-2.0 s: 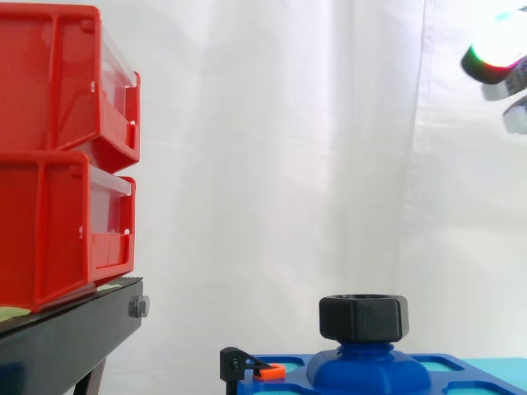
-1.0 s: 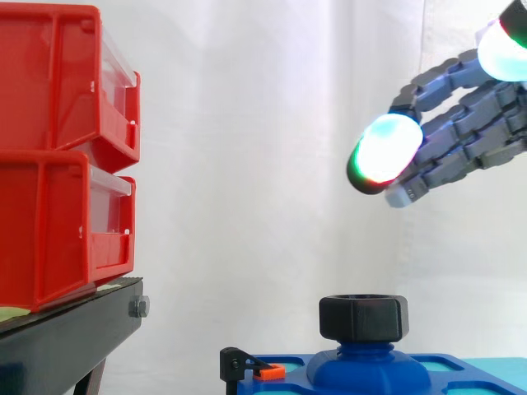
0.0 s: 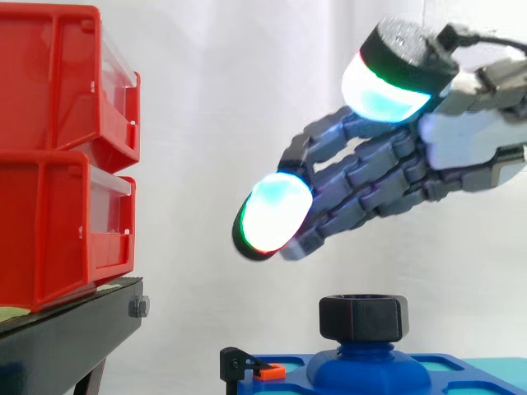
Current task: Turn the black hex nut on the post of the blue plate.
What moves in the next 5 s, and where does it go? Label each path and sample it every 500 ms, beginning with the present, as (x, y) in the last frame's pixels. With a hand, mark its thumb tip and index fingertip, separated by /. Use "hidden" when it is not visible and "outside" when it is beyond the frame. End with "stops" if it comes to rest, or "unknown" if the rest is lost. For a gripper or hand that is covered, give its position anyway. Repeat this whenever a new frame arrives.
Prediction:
five-fingered robot hand: (356, 102)/(259, 248) (361, 160)/(270, 299) (367, 208)/(280, 340) (376, 218)/(286, 334) (385, 228)/(292, 328) (395, 234)/(302, 322) (405, 227)/(327, 317) (416, 220)/(352, 311) (394, 220)/(324, 311) (372, 220)/(296, 310) (376, 227)/(294, 324)

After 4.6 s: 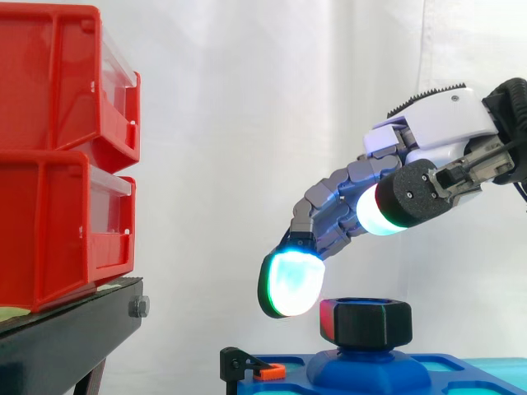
five-fingered robot hand: (368, 220)/(291, 310) (378, 229)/(295, 328) (387, 239)/(298, 345) (395, 246)/(302, 356) (395, 244)/(302, 345) (394, 243)/(303, 333) (396, 244)/(309, 325) (398, 218)/(317, 296) (378, 188)/(289, 275) (358, 178)/(259, 280) (374, 205)/(274, 316)

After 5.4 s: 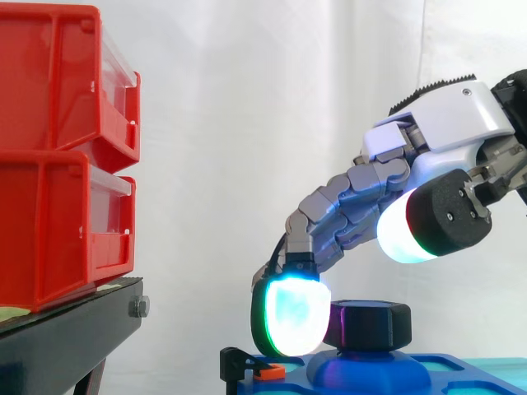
five-fingered robot hand: (390, 243)/(296, 351) (388, 255)/(296, 349) (386, 267)/(297, 347) (390, 272)/(304, 346) (396, 263)/(320, 337) (389, 255)/(308, 342) (378, 247)/(289, 350) (378, 250)/(286, 354) (385, 259)/(293, 355) (392, 269)/(301, 356) (394, 266)/(301, 347)

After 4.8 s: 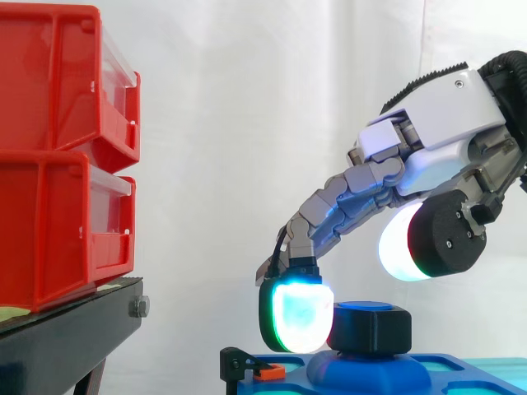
five-fingered robot hand: (391, 263)/(301, 348) (398, 271)/(301, 346) (401, 274)/(305, 342) (403, 274)/(311, 337) (405, 265)/(313, 332) (399, 256)/(303, 327) (397, 256)/(297, 330) (396, 271)/(289, 348) (392, 277)/(282, 359) (394, 277)/(287, 358) (396, 277)/(293, 357)

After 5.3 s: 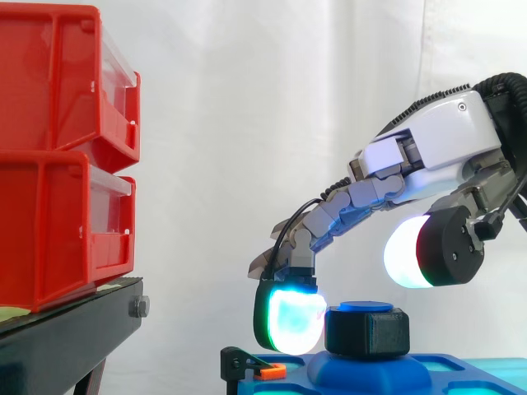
five-fingered robot hand: (396, 270)/(295, 350) (401, 271)/(297, 348) (406, 271)/(300, 346) (400, 246)/(299, 323) (395, 222)/(298, 300) (409, 260)/(296, 311) (429, 314)/(293, 331) (443, 360)/(291, 349) (437, 371)/(291, 357) (433, 370)/(295, 356) (435, 369)/(297, 355)

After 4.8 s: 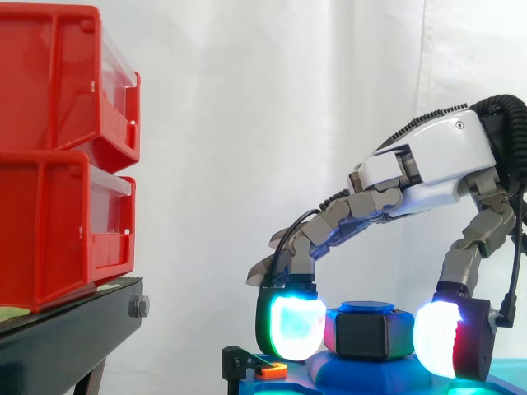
five-fingered robot hand: (434, 369)/(296, 355) (436, 369)/(298, 355) (435, 369)/(299, 355) (435, 368)/(299, 355) (434, 367)/(300, 354) (434, 353)/(299, 346) (450, 278)/(311, 304) (505, 151)/(378, 210) (525, 96)/(421, 173) (525, 88)/(450, 175) (525, 82)/(473, 176)

